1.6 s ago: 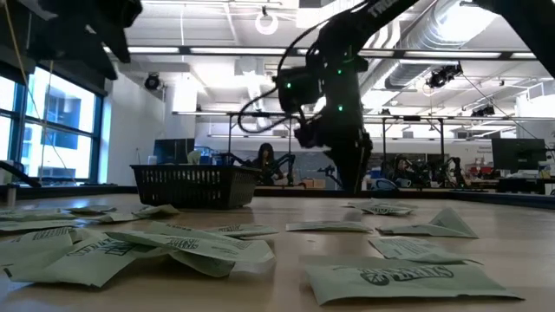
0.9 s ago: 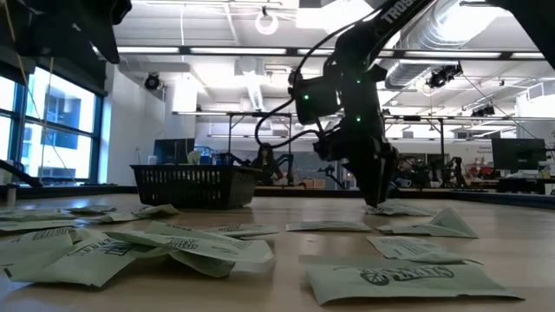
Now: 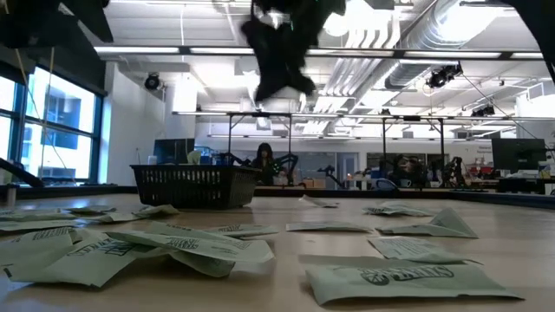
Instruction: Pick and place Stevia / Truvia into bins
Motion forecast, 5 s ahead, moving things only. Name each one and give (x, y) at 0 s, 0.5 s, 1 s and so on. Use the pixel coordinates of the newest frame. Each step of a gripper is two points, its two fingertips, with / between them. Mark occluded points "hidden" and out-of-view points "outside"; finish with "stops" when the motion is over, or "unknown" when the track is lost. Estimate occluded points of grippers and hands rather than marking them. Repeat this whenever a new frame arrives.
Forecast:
green stevia packet: (318, 202) (320, 202) (321, 202) (323, 202) (231, 88) hidden hidden hidden hidden hidden hidden
green stevia packet: (90, 210) (90, 210) (90, 210) (90, 210) (90, 210) (90, 210) (90, 210) (90, 210) (90, 210) (90, 209) (97, 196)
robot's left gripper: (97, 60)/(109, 39) (78, 43)/(90, 17) (79, 51)/(90, 26) (76, 57)/(88, 34) (75, 57)/(87, 35) (77, 55)/(89, 32) (80, 54)/(92, 31) (71, 103)/(77, 94) (107, 173)/(92, 176) (103, 195)/(82, 198) (83, 210)/(77, 210)
robot's right gripper: (256, 106)/(256, 106) (305, 157)/(309, 158) (304, 201)/(315, 197) (319, 211)/(320, 211) (220, 91)/(221, 92) (203, 150)/(209, 155) (317, 139)/(319, 139) (351, 177)/(354, 177) (327, 136)/(327, 135) (324, 149)/(325, 146) (323, 150)/(323, 147)

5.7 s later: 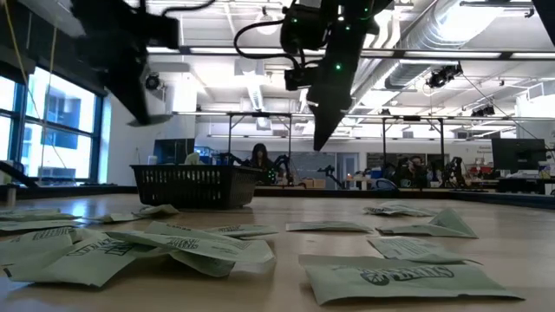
black plastic basket: (196, 186) (196, 186) (196, 186) (196, 186) (196, 186) (196, 186) (196, 186) (207, 186) stops
green stevia packet: (150, 120) (180, 165) hidden hidden hidden hidden hidden hidden hidden hidden hidden
green stevia packet: (31, 212) (31, 212) (31, 212) (31, 212) (31, 212) (35, 200) (167, 128) (184, 154) (180, 162) stops
green stevia packet: (408, 211) (408, 211) (408, 211) (408, 211) (408, 211) (408, 211) (408, 211) (408, 211) (408, 211) (408, 211) (431, 218)
robot's left gripper: (149, 122)/(148, 122) (176, 156)/(176, 156) (96, 110)/(85, 98) (37, 171)/(13, 167) (8, 222)/outside (16, 207)/(14, 208) (165, 134)/(164, 134) (180, 179)/(179, 179) (202, 135)/(203, 132) (168, 105)/(165, 101) (154, 97)/(154, 93)
robot's right gripper: (316, 149)/(318, 146) (321, 150)/(323, 147) (312, 148)/(314, 145) (310, 147)/(312, 146) (312, 148)/(315, 147) (309, 147)/(312, 146) (307, 146)/(311, 144) (313, 148)/(316, 146) (310, 148)/(312, 146) (383, 188)/(381, 190) (430, 225)/(420, 224)

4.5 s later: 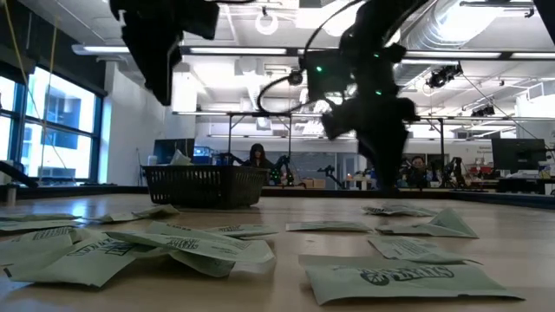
green stevia packet: (402, 209) (404, 212) (406, 215) (406, 215) (387, 209) hidden hidden hidden hidden hidden hidden
green stevia packet: (385, 211) (378, 211) (371, 211) (371, 211) (371, 211) (371, 211) (371, 211) (371, 211) (371, 211) (371, 211) (329, 166)
green stevia packet: (408, 211) (431, 218) (454, 224) stops
robot's left gripper: (168, 105)/(165, 101) (154, 97)/(154, 93) (154, 96)/(156, 91) (157, 96)/(158, 91) (157, 96)/(159, 91) (157, 96)/(159, 91) (127, 53)/(133, 47) (93, 43)/(101, 38) (88, 69)/(96, 64) (108, 80)/(114, 73) (109, 80)/(116, 73)
robot's right gripper: (383, 188)/(381, 190) (430, 225)/(420, 224) (404, 171)/(400, 178) (442, 212)/(423, 213) (421, 226)/(413, 223) (407, 195)/(406, 195) (262, 122)/(262, 123) (238, 160)/(244, 163) (334, 158)/(328, 158) (379, 206)/(358, 201) (378, 215)/(367, 213)

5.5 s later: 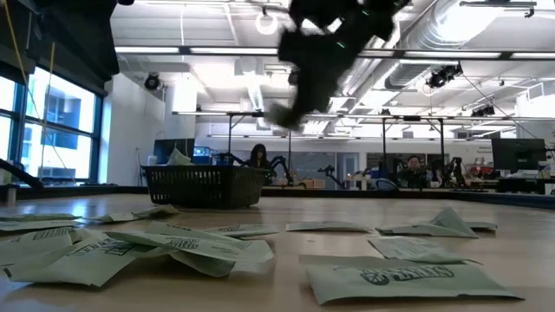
green stevia packet: (38, 218) (38, 218) (38, 218) (38, 218) (35, 216) (73, 174) (135, 115) hidden hidden hidden hidden
robot's left gripper: (109, 80)/(116, 73) (103, 80)/(112, 71) (73, 97)/(80, 89) (28, 186)/(55, 171) (15, 231)/(32, 229) (30, 185)/(31, 185) (197, 125)/(197, 125) (186, 135)/(200, 125) (134, 107)/(149, 88) (139, 126)/(150, 126) (161, 167)/(165, 165)
robot's right gripper: (287, 132)/(287, 133) (214, 140)/(217, 144) (286, 136)/(285, 139) (353, 172)/(352, 174) (357, 148)/(360, 148) (349, 135)/(356, 133) (350, 125)/(357, 123) (408, 162)/(400, 162) (416, 193)/(414, 192) (305, 162)/(318, 167) (251, 179)/(257, 181)

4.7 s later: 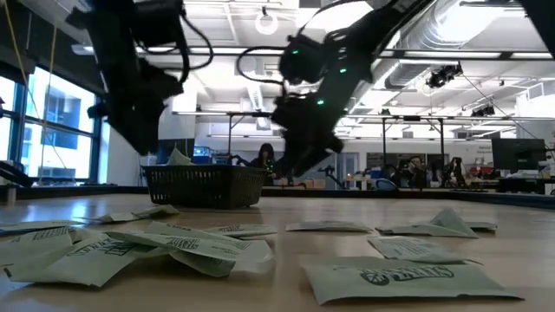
black plastic basket: (206, 186) (215, 183) (206, 186) (204, 187) (234, 188) (286, 188) (301, 188) stops
green stevia packet: (179, 161) (179, 158) (177, 158) (177, 159) (209, 159) (265, 159) (281, 159) stops
green stevia packet: hidden hidden hidden hidden hidden (211, 202) (211, 202) (228, 164) (275, 151) hidden hidden
robot's left gripper: (148, 154)/(158, 152) (169, 165)/(171, 163) (149, 157)/(151, 154) (166, 145)/(168, 143) (138, 190)/(138, 189) (199, 165)/(202, 164) (203, 187)/(219, 183) (205, 199)/(206, 199) (285, 109)/(286, 108) (268, 138)/(282, 117) (174, 85)/(183, 66)
robot's right gripper: (283, 174)/(295, 176) (252, 181)/(255, 183) (258, 182)/(261, 185) (301, 150)/(305, 150) (336, 175)/(338, 174) (343, 176)/(345, 175) (358, 165)/(360, 163) (369, 149)/(371, 147) (385, 109)/(390, 108) (407, 106)/(407, 109) (460, 160)/(450, 159)

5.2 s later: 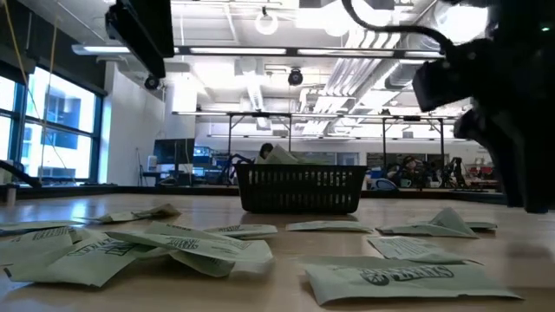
green stevia packet: (454, 224) (454, 224) (442, 218) (380, 163) (320, 139) (309, 156) stops
green stevia packet: (156, 211) (156, 211) (156, 211) (156, 211) (156, 211) (155, 208) (166, 208) (178, 210) (178, 209) (206, 178) (263, 119)
green stevia packet: (113, 218) (113, 218) (113, 218) (113, 218) (113, 218) (114, 217) (124, 216) (133, 216) (136, 216) (139, 216) (141, 216)
robot's left gripper: (162, 78)/(170, 57) (85, 73)/(88, 58) (37, 98)/(44, 91) (15, 93)/(28, 76) (38, 160)/(63, 129) (140, 196)/(171, 179) (141, 228)/(154, 224) (204, 163)/(204, 163) (178, 194)/(203, 191) (178, 220)/(184, 223) (260, 115)/(261, 115)
robot's right gripper: (527, 210)/(511, 207) (473, 212)/(451, 205) (449, 238)/(439, 232) (403, 139)/(403, 139) (324, 132)/(329, 139) (369, 114)/(378, 119) (375, 115)/(384, 118) (387, 120)/(394, 119) (387, 120)/(395, 119) (392, 121)/(399, 119) (410, 119)/(414, 115)

